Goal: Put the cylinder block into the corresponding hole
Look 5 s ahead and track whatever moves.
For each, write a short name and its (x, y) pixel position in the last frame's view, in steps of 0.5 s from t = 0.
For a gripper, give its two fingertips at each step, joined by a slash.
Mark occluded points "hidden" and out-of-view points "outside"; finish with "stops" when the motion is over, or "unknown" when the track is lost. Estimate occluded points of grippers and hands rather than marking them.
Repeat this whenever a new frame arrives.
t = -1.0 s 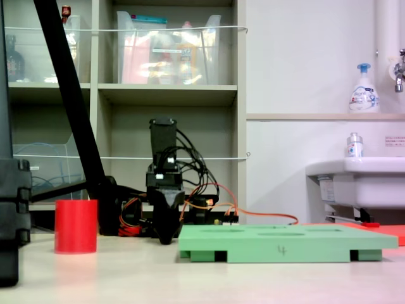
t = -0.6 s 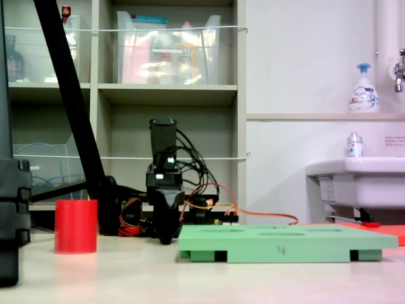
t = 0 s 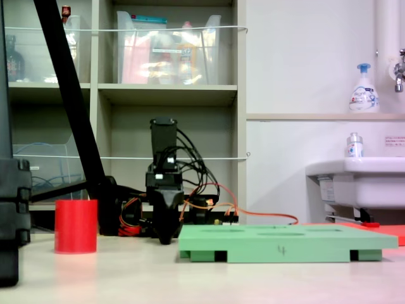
red cylinder block: (76, 227) (76, 227) (76, 227) (76, 227) (74, 227) (72, 227) (70, 227) (76, 212) (103, 169) (191, 158) (261, 173)
black robot gripper: (166, 243)/(165, 241) (108, 175)/(111, 190) (94, 177)/(92, 183) (100, 215)/(92, 207) (92, 224)/(83, 214) (80, 223)/(71, 215) (73, 223)/(61, 217) (86, 208)/(61, 205) (117, 164)/(77, 167) (217, 156)/(168, 156) (288, 169)/(240, 171)

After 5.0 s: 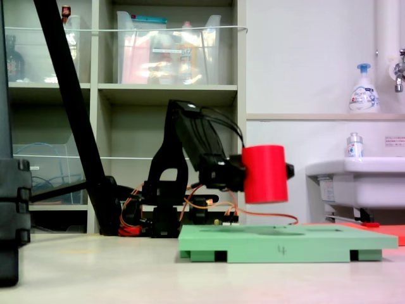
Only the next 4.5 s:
red cylinder block: (265, 174) (273, 195) (282, 216) (282, 227) stops
black robot gripper: (292, 170)/(244, 172) (301, 191)/(253, 193) (310, 212)/(261, 214) (300, 204)/(248, 206) (240, 149)/(221, 149) (201, 185)/(194, 183) (166, 244)/(166, 241) (159, 244)/(159, 241) (155, 244)/(155, 241) (155, 244)/(155, 241)

